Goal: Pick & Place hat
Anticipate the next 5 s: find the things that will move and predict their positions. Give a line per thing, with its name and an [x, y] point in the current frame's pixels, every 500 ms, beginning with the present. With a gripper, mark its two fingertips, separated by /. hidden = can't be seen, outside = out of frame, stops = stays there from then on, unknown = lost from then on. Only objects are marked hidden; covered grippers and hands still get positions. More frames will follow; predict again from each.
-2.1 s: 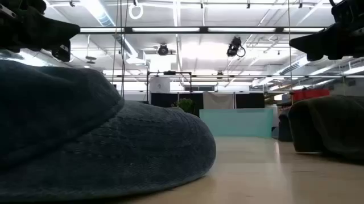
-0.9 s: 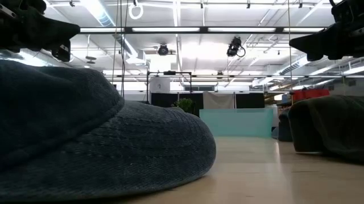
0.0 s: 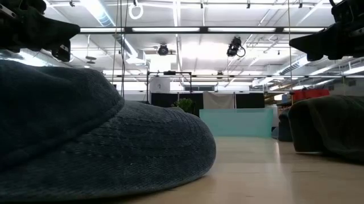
blue denim cap: [304, 124] [304, 124] [304, 124] [304, 124] [304, 124] [304, 124] [304, 124] [304, 124] [302, 123] [291, 109] [279, 59]
teal plastic bin: [236, 123] [236, 123] [236, 123] [236, 123] [236, 123] [236, 123] [236, 123] [236, 123] [235, 123] [229, 122] [229, 122]
robot's left gripper: [79, 31]/[79, 31] [79, 31]/[79, 31] [79, 31]/[79, 31] [79, 31]/[79, 31] [79, 31]/[79, 31] [82, 30]/[82, 30] [82, 12]/[82, 12] [88, 10]/[87, 7] [90, 7]/[92, 3] [92, 10]/[94, 7] [93, 11]/[95, 7]
robot's right gripper: [290, 44]/[289, 44] [290, 44]/[289, 44] [290, 44]/[289, 44] [290, 44]/[289, 44] [290, 43]/[290, 44] [288, 45]/[287, 46] [290, 38]/[285, 47] [300, 79]/[297, 86] [308, 123]/[307, 121] [300, 123]/[300, 123] [258, 41]/[258, 41]

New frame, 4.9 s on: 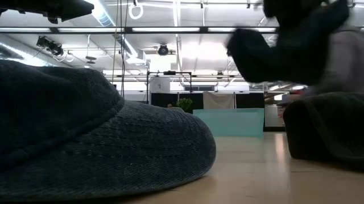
blue denim cap: [284, 54] [256, 82] [229, 108] [229, 113] stops
blue denim cap: [85, 136] [85, 136] [85, 136] [85, 136] [85, 136] [85, 136] [85, 136] [106, 117] [158, 68] [184, 47] [179, 55]
dark grey cap: [154, 127] [154, 127] [154, 127] [154, 127] [154, 127] [154, 127] [154, 127] [158, 123] [169, 112] [182, 118] [187, 125]
robot's left gripper: [93, 11]/[95, 7] [93, 11]/[95, 7] [93, 13]/[95, 9] [95, 14]/[95, 10] [97, 40]/[84, 31] [93, 55]/[70, 40] [100, 62]/[67, 41] [102, 102]/[76, 96] [170, 49]/[170, 49] [189, 34]/[189, 34] [181, 46]/[181, 46]
robot's right gripper: [273, 54]/[273, 54] [239, 62]/[239, 62] [231, 99]/[231, 99] [231, 103]/[234, 101] [219, 74]/[223, 73] [213, 65]/[217, 65] [213, 65]/[217, 66] [213, 66]/[219, 67] [204, 50]/[208, 51] [199, 24]/[203, 28] [198, 23]/[202, 27]

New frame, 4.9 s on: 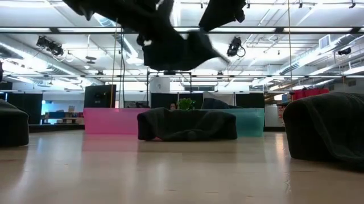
blue denim cap: [179, 53] [177, 62] [186, 61] [206, 68] [227, 90] [238, 109] stops
dark grey cap: [187, 125] [187, 125] [187, 125] [187, 125] [187, 125] [187, 125] [187, 125] [187, 125] [185, 125] [183, 126] [180, 115]
robot's left gripper: [183, 43]/[183, 42] [179, 48]/[180, 48] [186, 42]/[186, 42] [182, 50]/[185, 48] [179, 56]/[183, 54] [178, 58]/[182, 56] [174, 69]/[177, 68] [168, 95]/[170, 92] [164, 109]/[167, 109] [162, 113]/[164, 114] [166, 113]/[166, 113]
robot's right gripper: [201, 26]/[205, 30] [194, 37]/[197, 38] [198, 53]/[201, 52] [211, 65]/[211, 65] [237, 84]/[237, 84] [249, 106]/[251, 105] [232, 76]/[238, 74] [220, 62]/[226, 62] stops

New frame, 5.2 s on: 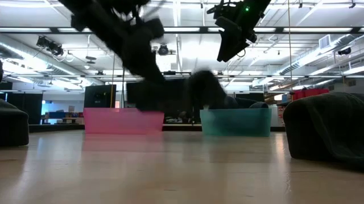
dark grey cap: [176, 93] [129, 75] [118, 107] [135, 118] [130, 121] stops
dark grey cap: [330, 129] [330, 129] [330, 129] [330, 129] [330, 129] [330, 129] [330, 129] [330, 129] [330, 129] [322, 126] [302, 118]
pink plastic bin: [123, 121] [123, 121] [123, 121] [140, 121] [133, 121] stops
robot's left gripper: [168, 83]/[168, 83] [123, 66]/[123, 66] [117, 97]/[117, 97] [133, 107]/[133, 107] [126, 108]/[127, 109] [130, 105]/[132, 108] [148, 87]/[150, 89] stops
robot's right gripper: [219, 60]/[224, 61] [220, 61]/[225, 61] [219, 60]/[225, 61] [219, 60]/[225, 61] [219, 60]/[224, 61] [226, 59]/[229, 62] [308, 38]/[304, 53] outside outside outside outside

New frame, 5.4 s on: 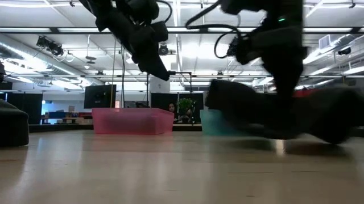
dark grey cap: [286, 112] [216, 97] [200, 97] [197, 100] [192, 103] [187, 105] [185, 99] [179, 92] [146, 61] [140, 90] [145, 106]
robot's left gripper: [167, 79]/[167, 76] [182, 68]/[182, 63] [189, 87]/[190, 83] [198, 68]/[199, 63] [195, 83]/[197, 80] [187, 91]/[188, 90] [185, 93]/[185, 93] [182, 85]/[182, 85] [143, 45]/[143, 45] [135, 83]/[136, 83] [144, 94]/[144, 94]
robot's right gripper: [286, 108]/[286, 108] [204, 93]/[205, 93] [204, 97]/[204, 97] [207, 98]/[207, 98] [204, 97]/[204, 97] [204, 97]/[204, 98] [202, 96]/[202, 97] [203, 79]/[207, 83] [231, 55]/[233, 58] [230, 57]/[233, 60] [230, 57]/[233, 60]

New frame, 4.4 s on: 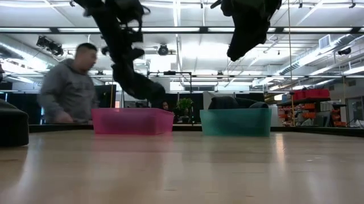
dark grey cap: [130, 121] [134, 122] [135, 122] stops
dark grey cap: [138, 86] [145, 107] [145, 102] [144, 101] [143, 105] [139, 110] stops
dark grey cap: [11, 125] [11, 125] [11, 125] [11, 125] [11, 125] [11, 125] [11, 125] [11, 125] [11, 125] [11, 125] [19, 122]
pink plastic bin: [133, 121] [138, 121] [138, 121] stops
robot's left gripper: [132, 74]/[132, 74] [141, 97]/[142, 97] [141, 90]/[141, 90] [148, 91]/[148, 91] [149, 93]/[149, 93] [148, 89]/[149, 90] [120, 62]/[118, 58] [38, 84]/[34, 79] outside outside outside
robot's right gripper: [230, 57]/[233, 60] [230, 57]/[233, 60] [230, 58]/[233, 60] [230, 58]/[233, 60] [228, 57]/[231, 60] [227, 56]/[230, 59] [225, 55]/[228, 58] stops

